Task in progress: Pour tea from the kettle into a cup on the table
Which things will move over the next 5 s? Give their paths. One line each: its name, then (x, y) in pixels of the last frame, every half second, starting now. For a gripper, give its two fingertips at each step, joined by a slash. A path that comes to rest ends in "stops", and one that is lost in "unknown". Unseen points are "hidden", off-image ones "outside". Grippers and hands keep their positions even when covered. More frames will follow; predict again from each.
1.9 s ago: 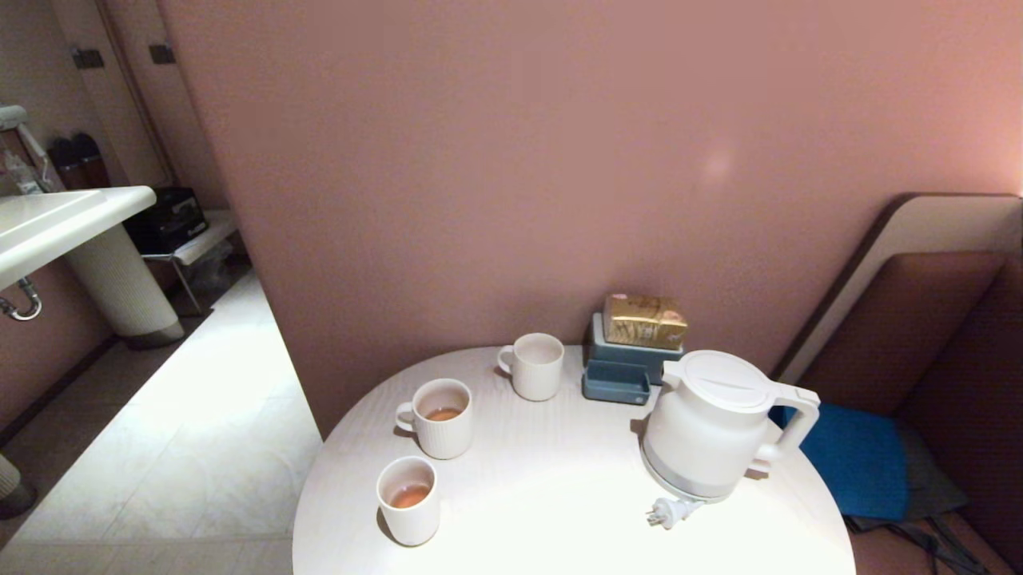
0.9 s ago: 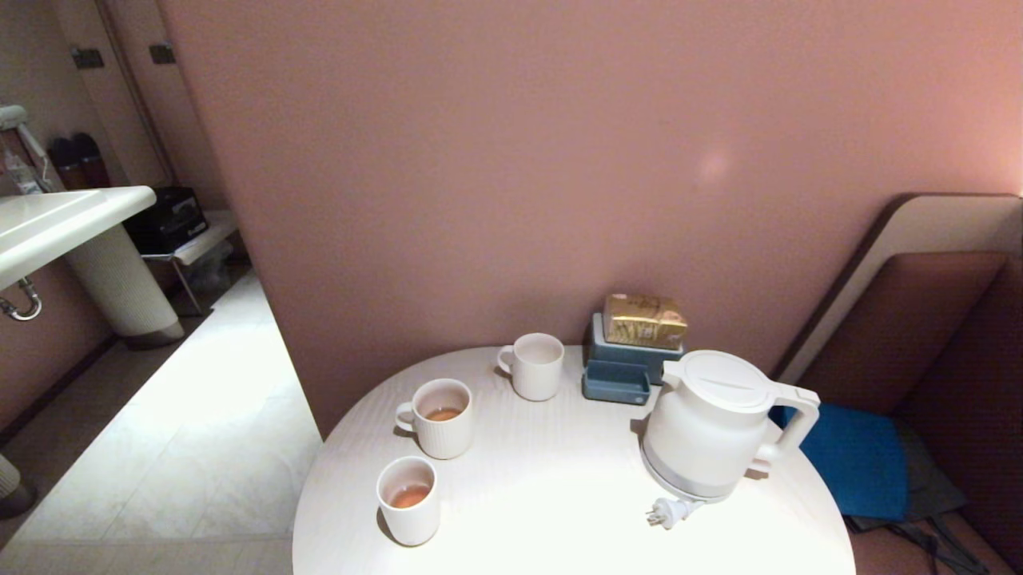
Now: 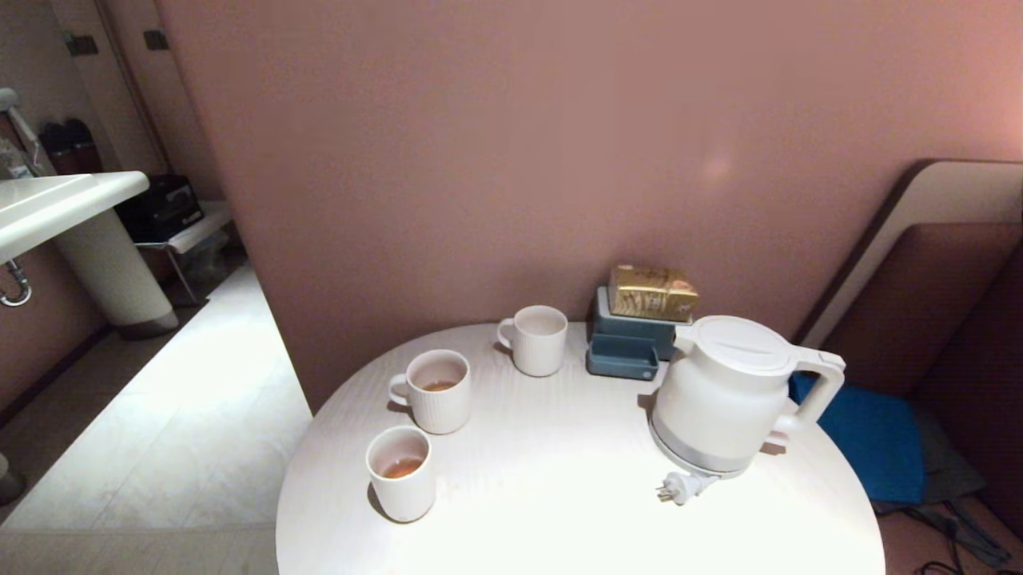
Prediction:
robot's left gripper: outside outside outside outside (66, 464)/(71, 465) (297, 492)/(299, 494) (334, 530)/(336, 532) (343, 519)/(345, 520) (340, 518)/(362, 532) (337, 489)/(382, 517) (361, 460)/(414, 492)

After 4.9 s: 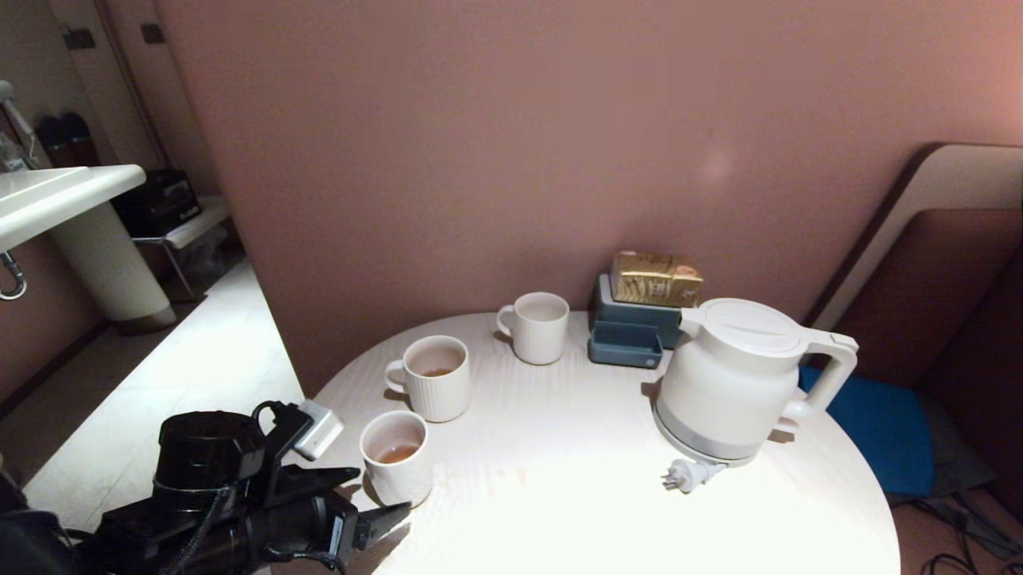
white ceramic cup: (398, 460) (398, 460) (398, 460) (397, 457) (395, 453) (395, 448) (393, 446) (393, 446) (389, 441) stops
robot's left gripper: (358, 463)/(410, 495) (362, 456)/(418, 487) (361, 473)/(419, 503) (365, 450)/(425, 474) (370, 434)/(430, 457) (370, 430)/(431, 451) (372, 423)/(432, 443) (372, 423)/(432, 443) (368, 419)/(429, 439) (368, 412)/(430, 431) (368, 410)/(430, 428)

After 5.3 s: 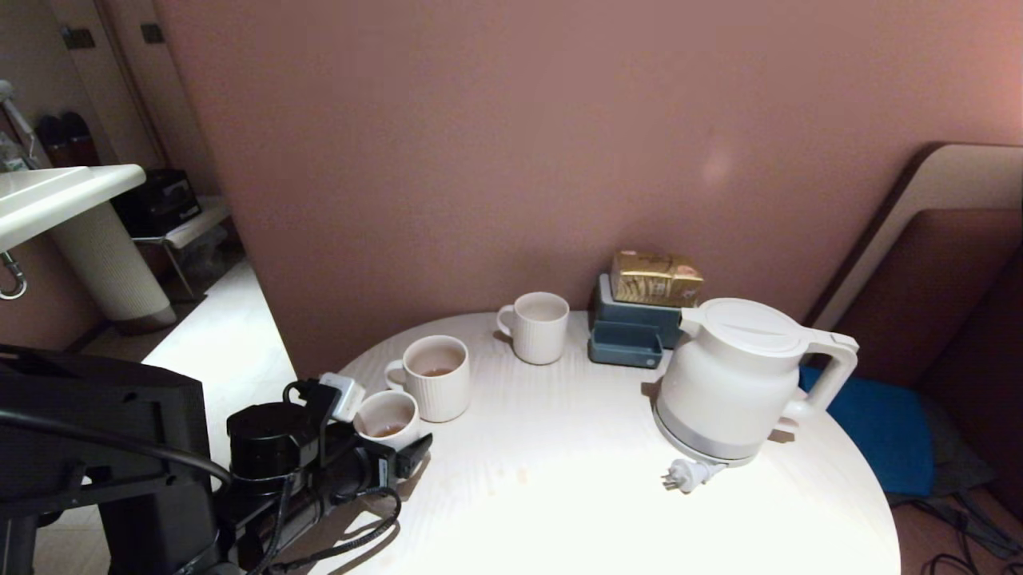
white ceramic cup: (388, 438) (382, 433) (382, 428) (358, 389) (334, 350) (337, 309) (345, 284) (360, 291) (374, 299) (379, 300) (387, 297)
robot's left gripper: (368, 410)/(430, 428) (374, 411)/(422, 424) (374, 408)/(421, 421) (342, 374)/(393, 385) (319, 332)/(370, 341) (317, 272)/(367, 285) (330, 263)/(378, 280) (355, 272)/(400, 293) (360, 273)/(403, 297) (365, 273)/(405, 301) (372, 264)/(412, 295)

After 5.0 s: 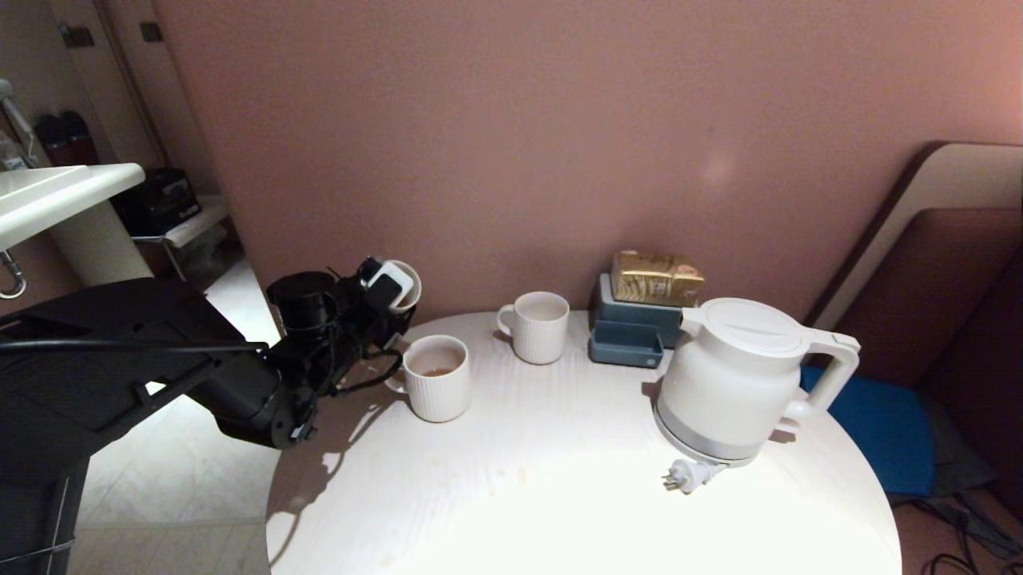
white ceramic cup: (387, 297) (391, 298) (392, 297) (395, 296) (401, 293) (404, 287) (406, 280) (409, 277) stops
robot's left gripper: (372, 264)/(412, 295) (374, 263)/(412, 296) (379, 265)/(414, 301) (380, 261)/(413, 298) (391, 256)/(418, 296) (398, 255)/(421, 296) (399, 243)/(421, 285) (402, 242)/(419, 284) (409, 238)/(422, 280) stops

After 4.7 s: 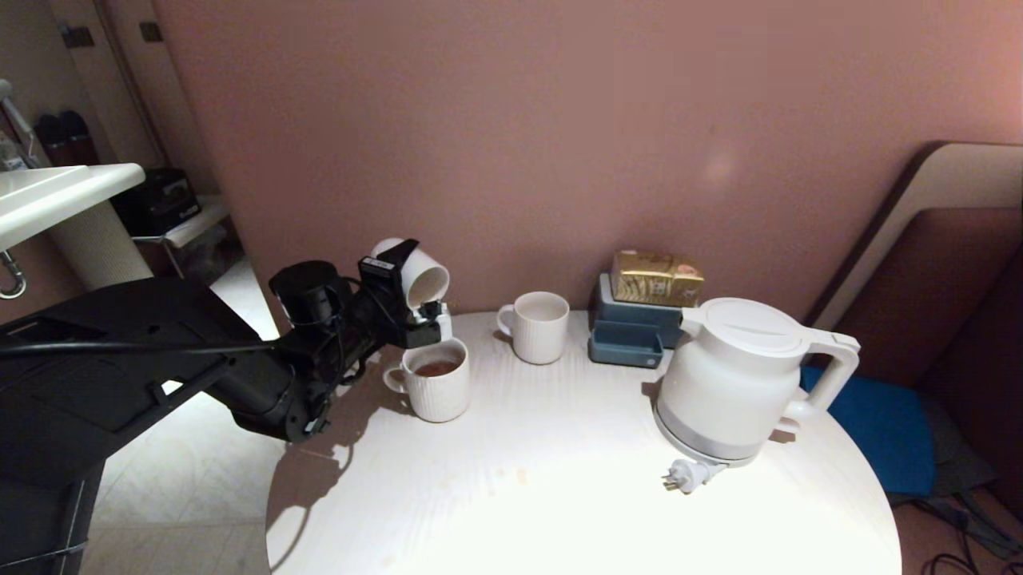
white ceramic cup: (411, 273) (412, 270) (408, 264) (385, 270) (351, 308) (344, 358) (358, 402) (372, 447) (384, 464) (390, 472) (392, 474)
robot's left gripper: (413, 236)/(420, 277) (420, 234)/(423, 275) (403, 226)/(421, 270) (367, 236)/(408, 270) (333, 287)/(387, 297) (293, 375)/(353, 379) (321, 399)/(381, 405) (355, 427)/(413, 437) (372, 447)/(428, 459) (382, 452)/(438, 466) (372, 449)/(439, 465)

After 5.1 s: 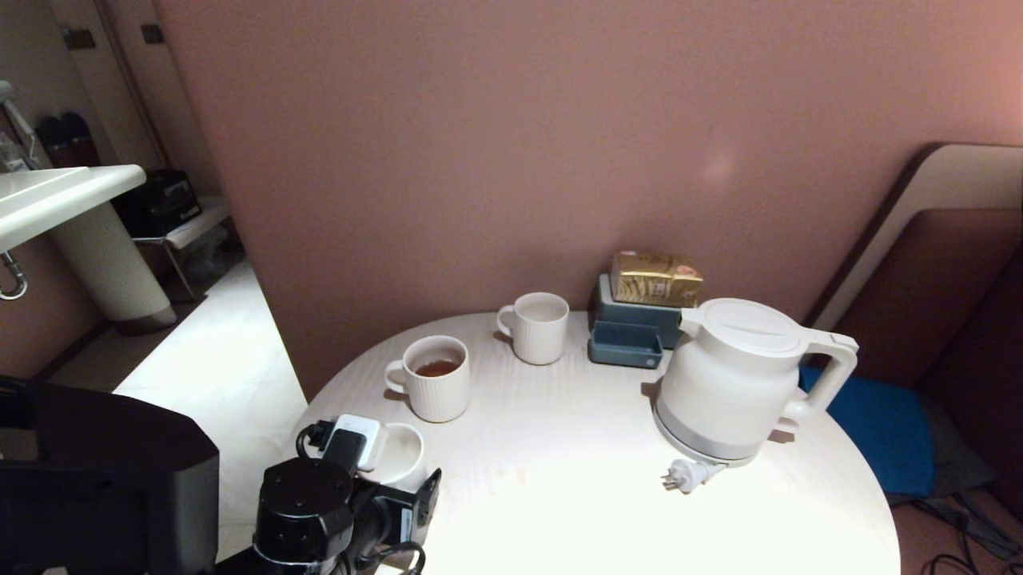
robot's left gripper: (371, 446)/(440, 463) (349, 457)/(426, 477) (328, 467)/(409, 487) (314, 452)/(399, 471) (235, 409)/(328, 417) (182, 412)/(209, 414) (62, 442)/(68, 443) outside outside outside outside

